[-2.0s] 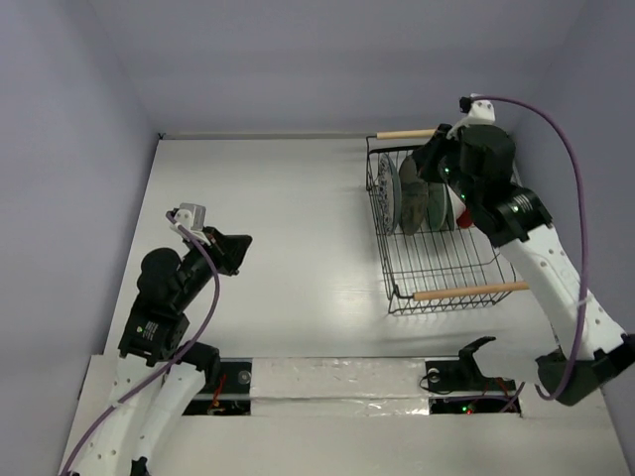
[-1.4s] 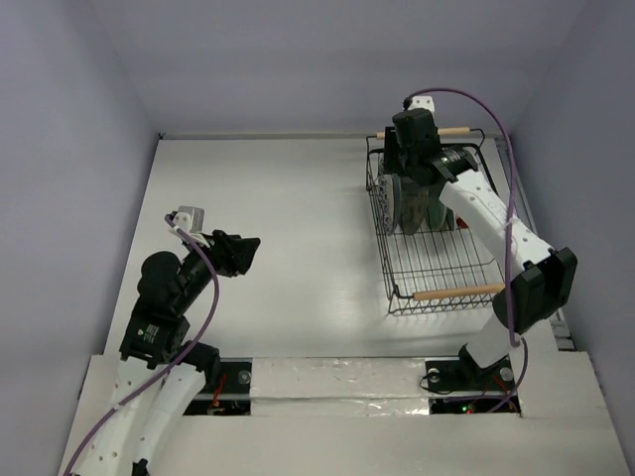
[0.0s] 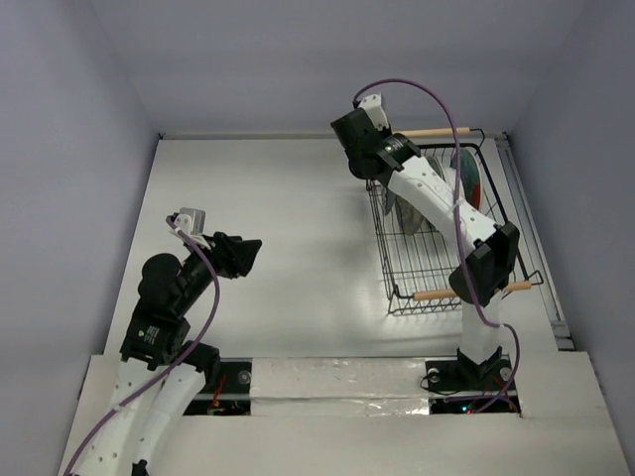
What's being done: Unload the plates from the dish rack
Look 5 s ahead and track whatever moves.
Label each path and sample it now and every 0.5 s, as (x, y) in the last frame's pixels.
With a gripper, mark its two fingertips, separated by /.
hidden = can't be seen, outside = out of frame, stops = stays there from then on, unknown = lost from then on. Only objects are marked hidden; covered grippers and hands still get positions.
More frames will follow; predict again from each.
blue floral rimmed plate: (387, 181) (333, 187) (270, 198) (260, 221) (264, 229) stops
gray reindeer plate: (412, 194) (412, 194) (412, 194) (412, 194) (412, 194) (412, 194) (412, 194) (412, 194) (412, 194) (414, 192) (427, 166)
left gripper: (262, 241)/(223, 233) (257, 240)/(219, 234) (251, 238)/(214, 234) (249, 236)/(212, 232) (252, 236)/(215, 232) stops
right gripper: (379, 171)/(385, 171) (339, 176)/(345, 179) (291, 186)/(297, 192) (280, 210)/(286, 216) (279, 222)/(295, 229) (284, 222)/(301, 227) (394, 159)/(411, 165) (404, 183)/(421, 186) (407, 184)/(418, 185) (410, 182)/(417, 183) (436, 170)/(442, 173)

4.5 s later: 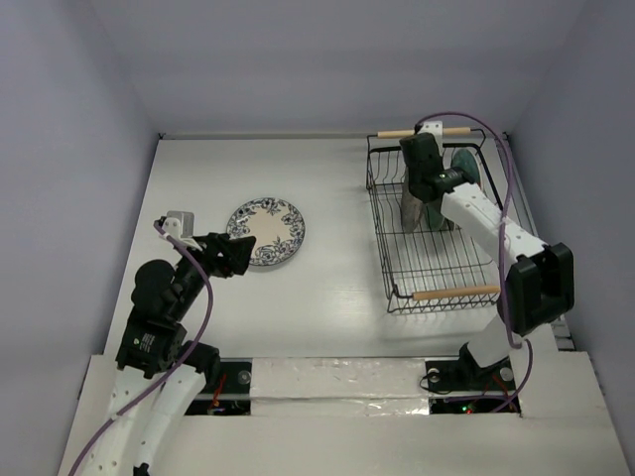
gray reindeer plate: (414, 192) (428, 166) (340, 175) (278, 220) (271, 226) (271, 229) stops
right gripper: (410, 182)/(417, 183) (437, 171)/(443, 174) (362, 164)/(368, 172) (296, 206)/(302, 212) (289, 215)/(296, 221) (288, 220)/(299, 226) (306, 222)/(321, 226) (366, 206)/(383, 210) (418, 198)/(436, 201) (425, 199)/(437, 199) (427, 192)/(436, 192)

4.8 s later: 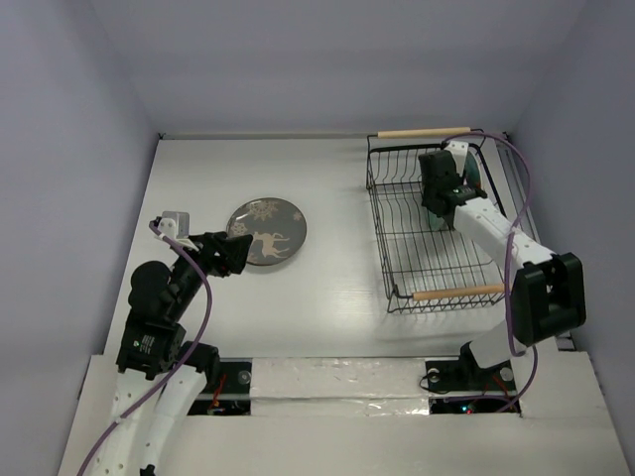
mint green flower plate: (436, 193) (437, 192) (440, 187) (430, 181) (419, 174) (388, 163) (306, 189) (272, 216) (267, 226) (266, 230) (266, 231)
right gripper: (426, 194)/(435, 194) (429, 190)/(437, 190) (435, 182)/(441, 182) (435, 180)/(441, 182) (435, 178)/(441, 181) (411, 161)/(417, 169) (330, 181)/(336, 187) (294, 208)/(300, 213) (285, 220)/(297, 225) (282, 226)/(299, 230) (360, 198)/(377, 203)

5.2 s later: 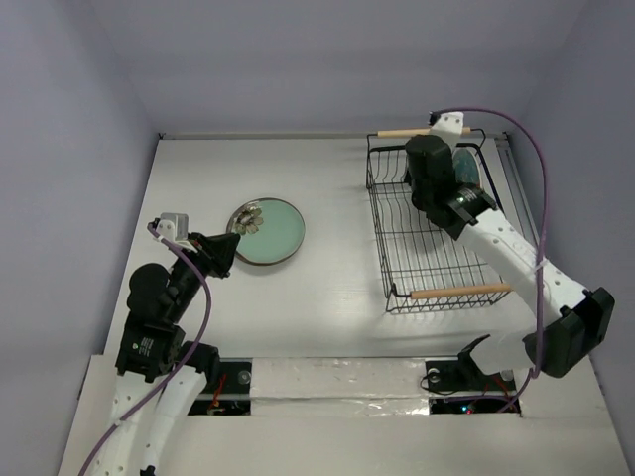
white deep plate with pale blue rim: (442, 194) (442, 194) (442, 194) (446, 185) (448, 163) (392, 173) (280, 225) (266, 227) stops
left gripper: (240, 235)/(233, 233) (243, 236)/(230, 233) (247, 239)/(229, 234) (248, 239)/(229, 234) (251, 239)/(227, 234) (254, 237)/(222, 232) (252, 235)/(220, 231) (252, 234)/(220, 231) (251, 233)/(220, 231) (250, 235)/(220, 232) (252, 239)/(222, 233)
right gripper: (406, 180)/(425, 186) (419, 179)/(435, 169) (427, 175)/(435, 170) (433, 168)/(440, 165) (447, 165)/(454, 164) (407, 180)/(414, 184) (300, 201)/(306, 207) (286, 206)/(294, 213) (288, 204)/(295, 213) (318, 190)/(323, 204) (425, 177)/(439, 183)

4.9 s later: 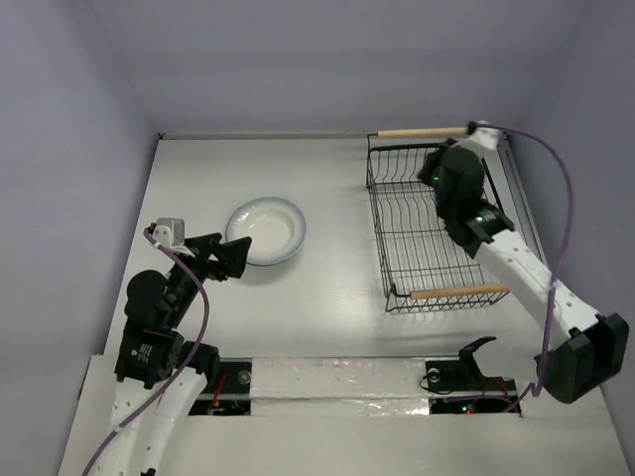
red and teal plate: hidden (464, 187) (464, 187) (465, 190) (450, 251) (425, 267) (425, 268) (425, 268) (422, 257) (420, 246) (420, 246)
left gripper: (251, 238)/(221, 233) (255, 240)/(225, 235) (257, 242)/(227, 235) (257, 242)/(227, 235) (257, 242)/(227, 235) (257, 241)/(227, 235) (257, 242)/(227, 235) (256, 245)/(227, 236) (256, 246)/(227, 237) (255, 245)/(226, 236) (255, 251)/(226, 240)
right gripper: (419, 176)/(433, 182) (447, 184)/(465, 187) (456, 183)/(467, 184) (457, 181)/(465, 182) (480, 172)/(486, 176) (450, 196)/(457, 201) (429, 217)/(438, 222) (416, 235)/(425, 238) (414, 215)/(423, 218) (418, 186)/(427, 189) (434, 223)/(452, 231)

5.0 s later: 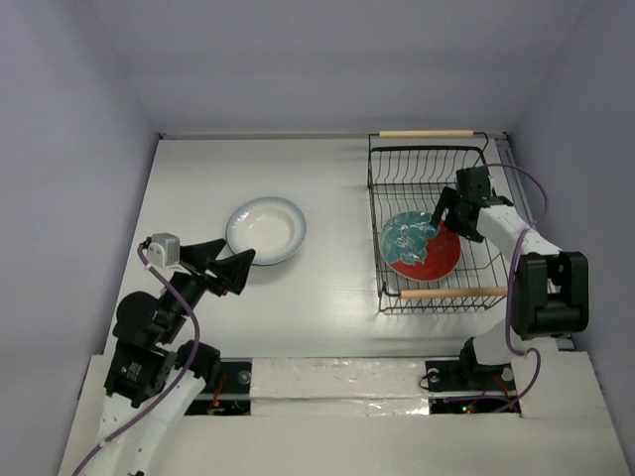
red and teal plate: (420, 246) (423, 246) (412, 241) (400, 230) (399, 232) (399, 232) (400, 231) (400, 231) (402, 235) (405, 241) (405, 243)
black wire dish rack with wooden handles: (442, 226) (446, 227) (440, 223) (428, 214) (427, 214) (427, 214) (428, 212) (428, 212) (430, 215) (433, 222) (434, 224)
right gripper: (434, 223)/(452, 231) (442, 235)/(460, 243) (443, 235)/(450, 241) (434, 228)/(440, 234) (429, 222)/(440, 230) (432, 222)/(443, 231) (433, 225)/(448, 234) (435, 230)/(449, 240) (430, 236)/(448, 247) (421, 242)/(446, 255) (419, 248)/(443, 261)

